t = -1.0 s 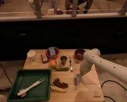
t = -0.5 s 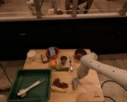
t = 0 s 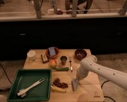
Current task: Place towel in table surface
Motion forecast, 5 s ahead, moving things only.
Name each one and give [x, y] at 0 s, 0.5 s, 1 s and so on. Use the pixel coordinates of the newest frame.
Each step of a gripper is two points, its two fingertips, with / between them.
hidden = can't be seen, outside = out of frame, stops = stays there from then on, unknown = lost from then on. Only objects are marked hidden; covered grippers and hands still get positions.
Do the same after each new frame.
robot's right gripper: [79, 81]/[77, 79] [82, 83]/[73, 77] [84, 83]/[72, 75] [84, 82]/[72, 75] stops

